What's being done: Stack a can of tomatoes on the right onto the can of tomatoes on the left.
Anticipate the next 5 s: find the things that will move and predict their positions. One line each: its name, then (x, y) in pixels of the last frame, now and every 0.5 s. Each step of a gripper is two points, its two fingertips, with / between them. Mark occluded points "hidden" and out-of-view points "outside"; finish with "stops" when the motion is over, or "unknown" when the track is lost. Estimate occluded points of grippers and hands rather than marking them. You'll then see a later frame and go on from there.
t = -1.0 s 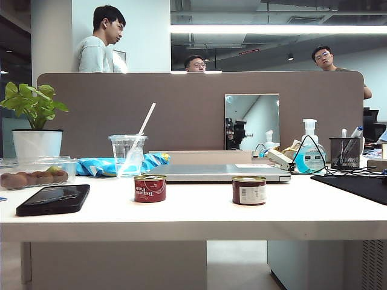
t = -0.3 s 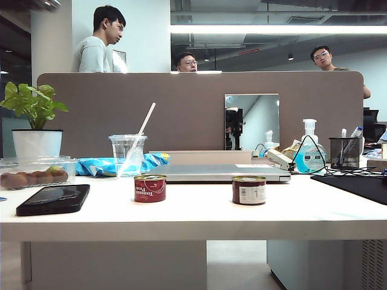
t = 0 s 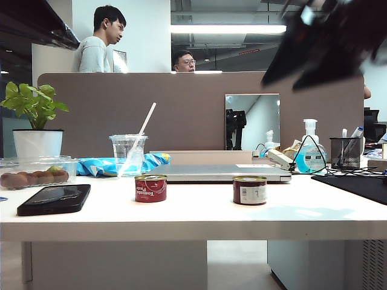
dark red tomato can with white barcode label: (249, 190) (249, 190) (248, 190) (246, 190) (200, 129) (162, 137) (153, 162) (151, 165) stops
robot's left gripper: (80, 45)/(80, 45) (79, 48)/(79, 47) (62, 63)/(62, 63) (62, 63)/(62, 63) (62, 60)/(62, 60) (61, 60)/(61, 60) (54, 65)/(54, 65) (51, 63)/(51, 63) (53, 56)/(53, 56) (53, 56)/(53, 56) (56, 47)/(56, 47)
robot's right gripper: (265, 83)/(297, 86) (231, 147)/(264, 144) (226, 182)/(260, 178) (232, 186)/(255, 183) (193, 130)/(212, 130) (147, 132)/(167, 132) (140, 157)/(161, 156) (139, 160)/(161, 159) (135, 168)/(165, 166) (134, 161)/(171, 158) (177, 137)/(189, 137)

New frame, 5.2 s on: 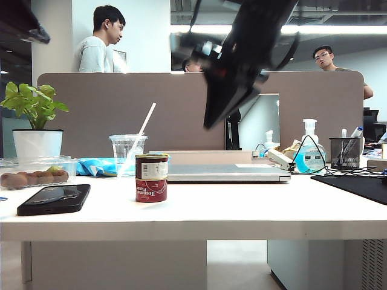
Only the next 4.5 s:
robot's left gripper: (49, 40)/(49, 40) (46, 40)/(46, 40) (46, 40)/(46, 40) (45, 41)/(45, 41) (44, 41)/(44, 41) (44, 41)/(44, 41) (44, 41)/(44, 41) outside outside outside
robot's right gripper: (203, 131)/(204, 131) (215, 38)/(217, 39) (230, 46)/(231, 46) (288, 33)/(290, 33) outside outside outside stops

